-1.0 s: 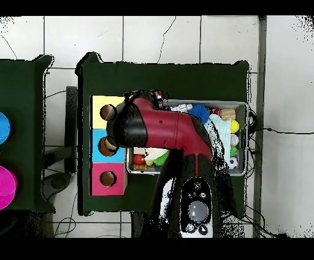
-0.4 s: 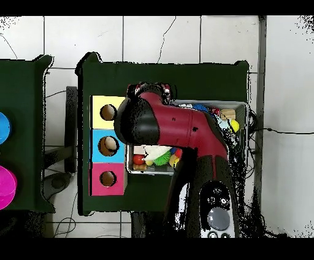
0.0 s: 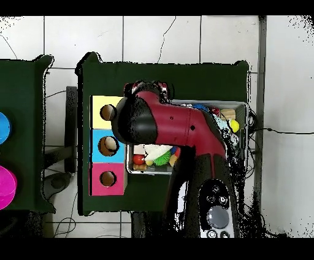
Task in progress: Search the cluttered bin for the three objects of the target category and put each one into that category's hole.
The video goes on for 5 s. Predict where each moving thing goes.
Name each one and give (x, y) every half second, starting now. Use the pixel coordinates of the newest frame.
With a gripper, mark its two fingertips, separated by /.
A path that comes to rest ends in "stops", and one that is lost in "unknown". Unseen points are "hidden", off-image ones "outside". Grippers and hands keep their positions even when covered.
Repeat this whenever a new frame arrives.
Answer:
gripper: (147, 80)/(159, 79) (143, 82)/(155, 81) (150, 88)/(161, 86) (159, 91)/(170, 90) (158, 102)/(168, 100) (152, 115)/(162, 113) (145, 126)/(154, 124) (141, 127)/(150, 125) (145, 124)/(147, 124) (148, 125)/(148, 125) (161, 128)/(161, 128)

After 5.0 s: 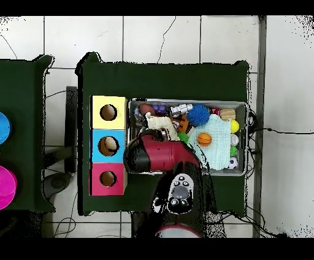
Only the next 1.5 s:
cream cloth: (158, 135) (167, 136) (180, 140) (182, 144)
gripper: (164, 128)/(164, 128) (180, 129)/(180, 129) (192, 136)/(192, 136) (190, 144)/(200, 144)

